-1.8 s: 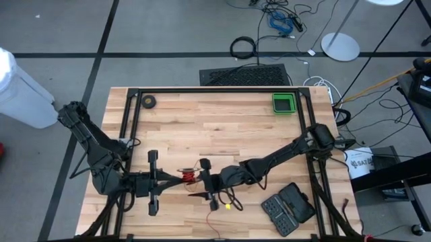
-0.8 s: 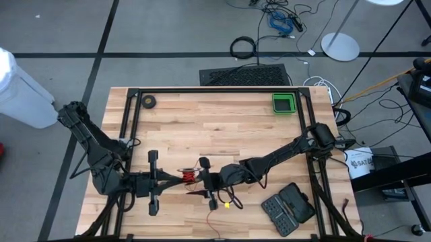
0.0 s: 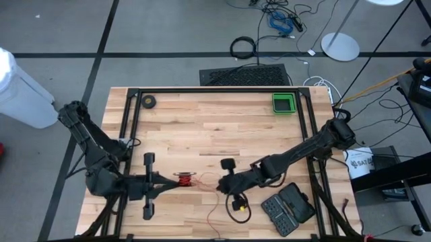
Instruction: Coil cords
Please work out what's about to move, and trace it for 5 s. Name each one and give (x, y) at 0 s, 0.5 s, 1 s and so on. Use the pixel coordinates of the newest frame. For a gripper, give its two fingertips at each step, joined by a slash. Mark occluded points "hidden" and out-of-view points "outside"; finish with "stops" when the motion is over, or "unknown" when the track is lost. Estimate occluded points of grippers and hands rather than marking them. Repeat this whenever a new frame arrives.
spool of red wire: (185, 179) (168, 193) (158, 199) (159, 200) (164, 195) (166, 194) (166, 193) (166, 193) (166, 193) (167, 195) (167, 200)
robot's left gripper: (180, 185)/(180, 186) (161, 200)/(161, 201) (150, 204)/(150, 205) (151, 204)/(151, 204) (157, 201)/(157, 201) (160, 199)/(160, 200) (161, 199)/(161, 200) (161, 199)/(161, 199) (161, 198)/(161, 199) (161, 198)/(161, 199) (160, 207)/(160, 208)
robot's right gripper: (217, 189)/(217, 189) (235, 176)/(235, 176) (234, 177)/(234, 177) (207, 194)/(207, 190) (186, 191)/(185, 182) (183, 191)/(181, 182) (189, 196)/(187, 187) (186, 195)/(184, 186) (184, 193)/(183, 187) (183, 189)/(183, 189) (211, 199)/(211, 199)

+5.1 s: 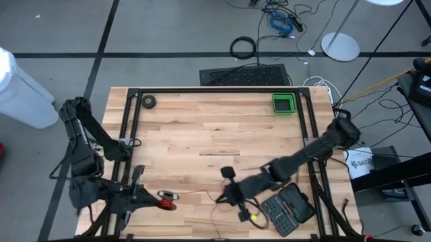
spool of red wire: (167, 201) (178, 203) (193, 219) (197, 231) (194, 236) (201, 231) (207, 226) (205, 229) (200, 235) (202, 227) (193, 213)
robot's left gripper: (161, 205)/(161, 205) (171, 206)/(171, 206) (186, 219)/(186, 220) (191, 230)/(190, 231) (186, 237)/(186, 238) (192, 231)/(192, 231) (200, 225)/(200, 225) (198, 230)/(198, 230) (194, 236)/(193, 236) (195, 231)/(195, 231) (185, 216)/(185, 216)
robot's right gripper: (215, 202)/(215, 202) (222, 205)/(222, 205) (219, 204)/(219, 204) (208, 199)/(208, 199) (201, 196)/(201, 196) (205, 211)/(205, 211) (195, 205)/(195, 205) (196, 203)/(196, 203) (200, 206)/(200, 206) (208, 218)/(208, 218) (219, 216)/(219, 216)

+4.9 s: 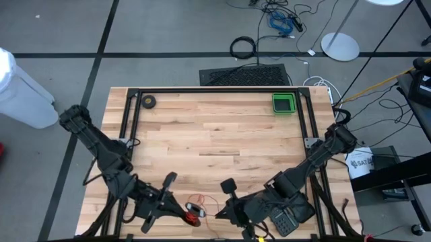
spool of red wire: (193, 215) (195, 203) (193, 212) (198, 217) (201, 222) (197, 227) (193, 233) (191, 225) (192, 197) (187, 170) (178, 145)
robot's left gripper: (186, 217)/(185, 217) (187, 207)/(187, 207) (186, 213)/(185, 214) (190, 218)/(190, 218) (193, 222)/(193, 222) (192, 225)/(192, 225) (186, 234)/(185, 234) (186, 238)/(186, 238) (193, 203)/(193, 204) (180, 185)/(180, 186) (174, 145)/(174, 145)
robot's right gripper: (217, 218)/(217, 218) (221, 216)/(221, 216) (214, 213)/(214, 213) (203, 211)/(203, 211) (198, 211)/(198, 211) (193, 211)/(193, 211) (193, 215)/(193, 214) (206, 220)/(203, 213) (197, 217)/(194, 210) (187, 191)/(186, 184) (190, 173)/(190, 167)

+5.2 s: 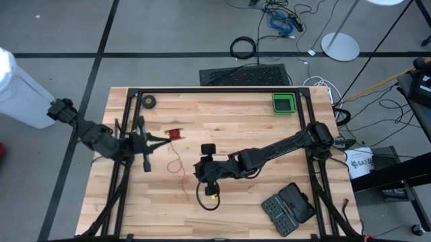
spool of red wire: (174, 134) (173, 152) (175, 160) (176, 161) (176, 161) (176, 161) (176, 162) (176, 163) (175, 169) (174, 174) (174, 177)
robot's left gripper: (172, 140)/(172, 140) (166, 160)/(166, 160) (171, 164)/(171, 165) (171, 164)/(171, 165) (171, 165)/(171, 165) (171, 165)/(171, 166) (171, 166)/(171, 166) (171, 166)/(171, 166) (171, 171)/(171, 172) (173, 166)/(173, 167) (167, 184)/(167, 184)
robot's right gripper: (194, 172)/(194, 166) (191, 158)/(191, 153) (188, 165)/(188, 159) (174, 170)/(175, 165) (175, 174)/(175, 168) (177, 174)/(177, 168) (181, 173)/(181, 168) (183, 170)/(183, 170) (199, 178)/(199, 178) (214, 189)/(214, 189) (210, 177)/(210, 177)

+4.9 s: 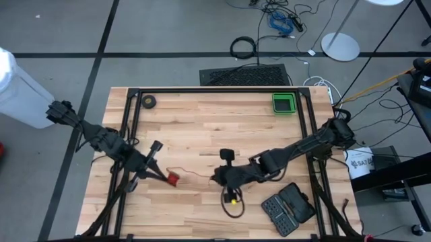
spool of red wire: (173, 178) (178, 173) (183, 169) (187, 166) (187, 172) (184, 187) (188, 201) (193, 211) (193, 217) (193, 222) (189, 201)
robot's left gripper: (168, 179)/(168, 180) (167, 193)/(167, 193) (182, 177)/(182, 178) (183, 166)/(183, 166) (180, 180)/(180, 180) (177, 189)/(177, 190) (181, 200)/(181, 200) (190, 212)/(189, 212) (188, 219)/(187, 219) (186, 223)/(186, 223) (182, 204)/(182, 205)
robot's right gripper: (212, 179)/(212, 179) (200, 182)/(200, 182) (206, 193)/(206, 193) (216, 203)/(216, 203) (219, 203)/(219, 203) (208, 194)/(208, 194) (197, 183)/(197, 183) (188, 187)/(188, 187) (190, 193)/(190, 193) (193, 199)/(193, 199) (200, 204)/(200, 204)

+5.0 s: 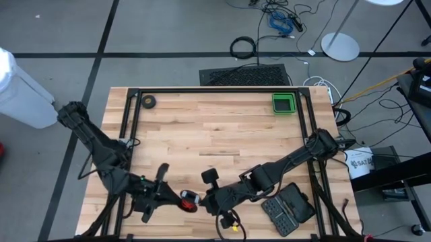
spool of red wire: (189, 201) (189, 196) (189, 194) (189, 192) (189, 192) (189, 198) (192, 203) (193, 203) (194, 199) stops
robot's left gripper: (182, 204)/(182, 205) (182, 197)/(182, 197) (185, 188)/(185, 188) (183, 192)/(183, 193) (184, 195)/(184, 195) (182, 200)/(182, 200) (186, 205)/(186, 205) (187, 205)/(187, 205) (189, 200)/(189, 200) stops
robot's right gripper: (200, 204)/(200, 204) (207, 209)/(207, 209) (206, 198)/(206, 198) (200, 191)/(200, 191) (198, 191)/(198, 191) (200, 194)/(200, 194) (199, 192)/(199, 191) (201, 192)/(200, 188) (218, 200)/(218, 196) (212, 196)/(212, 192) (211, 200)/(211, 194)

